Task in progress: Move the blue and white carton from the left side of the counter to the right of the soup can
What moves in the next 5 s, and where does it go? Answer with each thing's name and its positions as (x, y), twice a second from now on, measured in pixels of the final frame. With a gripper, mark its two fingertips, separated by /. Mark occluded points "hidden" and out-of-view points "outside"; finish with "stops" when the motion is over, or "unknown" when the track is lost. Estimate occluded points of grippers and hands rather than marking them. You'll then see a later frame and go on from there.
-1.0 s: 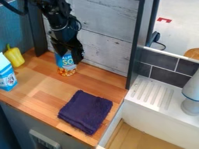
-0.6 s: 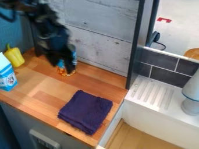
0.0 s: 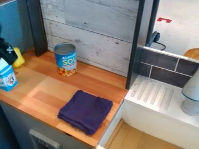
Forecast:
blue and white milk carton: (5, 74) (5, 74) (5, 74) (5, 74) (5, 74) (3, 73) (17, 63) (57, 45) (101, 45) (104, 68) (104, 71)
black robot gripper: (0, 58)/(10, 65) (0, 56)/(0, 64) (0, 49)/(0, 56) (0, 58)/(6, 65) (0, 62)/(4, 69) (0, 65)/(2, 70) (14, 54)/(16, 59) (52, 35)/(58, 40) (98, 37)/(103, 42) (102, 61)/(107, 67) (98, 63)/(105, 70)

